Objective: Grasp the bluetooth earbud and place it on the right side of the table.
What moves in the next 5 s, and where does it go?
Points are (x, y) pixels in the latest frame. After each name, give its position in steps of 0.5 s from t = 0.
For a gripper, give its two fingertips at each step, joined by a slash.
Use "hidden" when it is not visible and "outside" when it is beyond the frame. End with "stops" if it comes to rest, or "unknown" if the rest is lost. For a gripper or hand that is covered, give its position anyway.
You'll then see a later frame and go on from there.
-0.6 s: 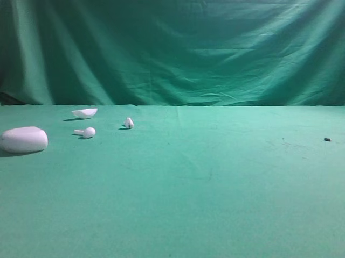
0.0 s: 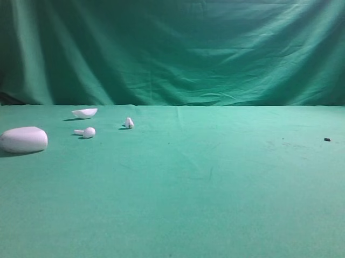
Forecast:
black two-finger gripper: outside outside outside outside (222, 24)/(231, 26) (138, 80)/(149, 79) (112, 118)/(150, 114) (111, 130)/(147, 125) outside outside outside

